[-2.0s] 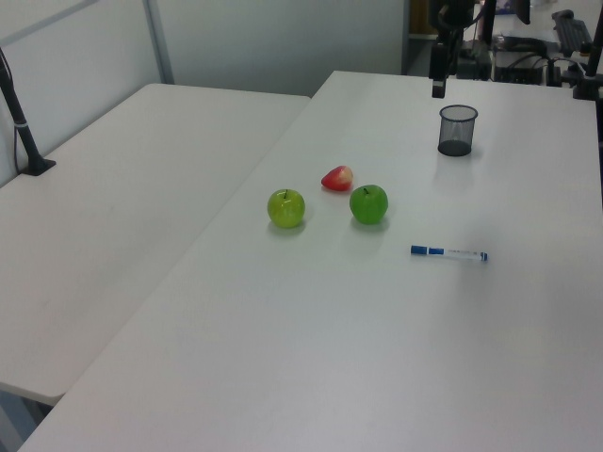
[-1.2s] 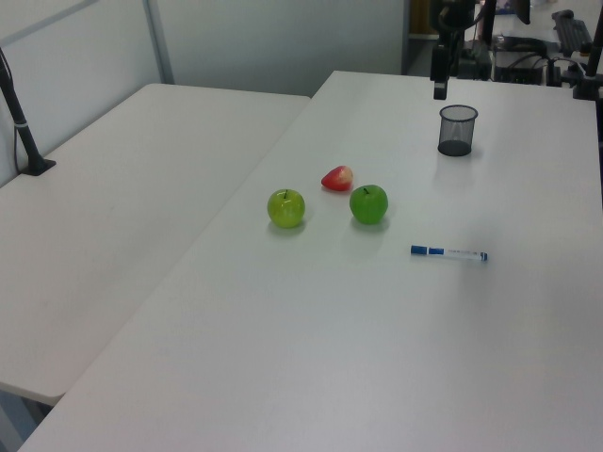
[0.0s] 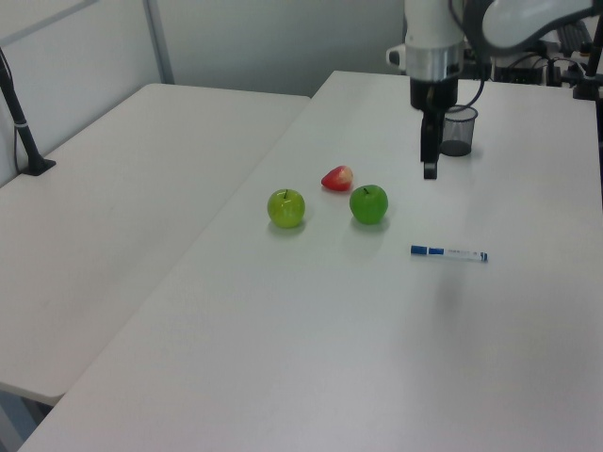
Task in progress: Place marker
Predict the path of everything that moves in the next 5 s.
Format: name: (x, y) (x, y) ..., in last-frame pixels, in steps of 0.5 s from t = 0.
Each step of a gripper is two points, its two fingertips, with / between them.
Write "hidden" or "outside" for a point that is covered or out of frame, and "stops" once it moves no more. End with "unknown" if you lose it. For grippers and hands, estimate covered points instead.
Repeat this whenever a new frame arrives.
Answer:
blue and white marker: (449, 253) (449, 253) (449, 253) (449, 253) (449, 253) (449, 253) (449, 250) (448, 248) (448, 219) (448, 180) (448, 160)
gripper: (435, 154)/(430, 177) (433, 197)/(430, 223) (435, 215)/(434, 243) (434, 229)/(433, 255) (431, 233)/(429, 257) (428, 242)/(427, 254) (427, 246)/(427, 251) (427, 245)/(426, 250) (424, 227)/(423, 232) (425, 176)/(424, 181) (427, 156)/(425, 161)

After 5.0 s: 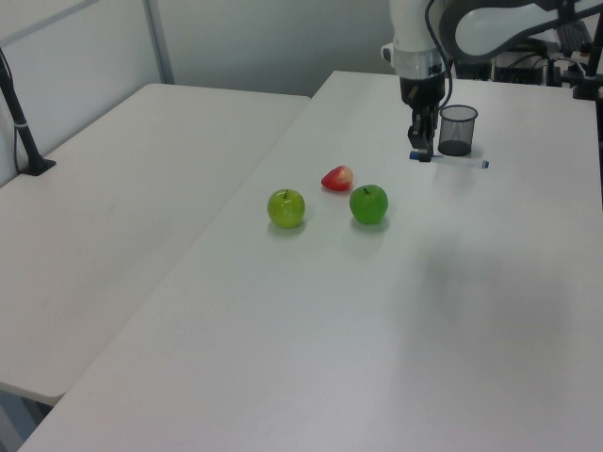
blue and white marker: (449, 160) (462, 119) (456, 93) (447, 77) (446, 79) (448, 96) (448, 100) (453, 122) stops
gripper: (427, 156)/(425, 160) (445, 115)/(443, 119) (443, 85)/(440, 89) (434, 64)/(430, 67) (435, 65)/(431, 68) (437, 82)/(434, 85) (437, 85)/(433, 88) (444, 79)/(429, 92) (446, 76)/(426, 92) (429, 75)/(409, 91) (414, 74)/(397, 91)

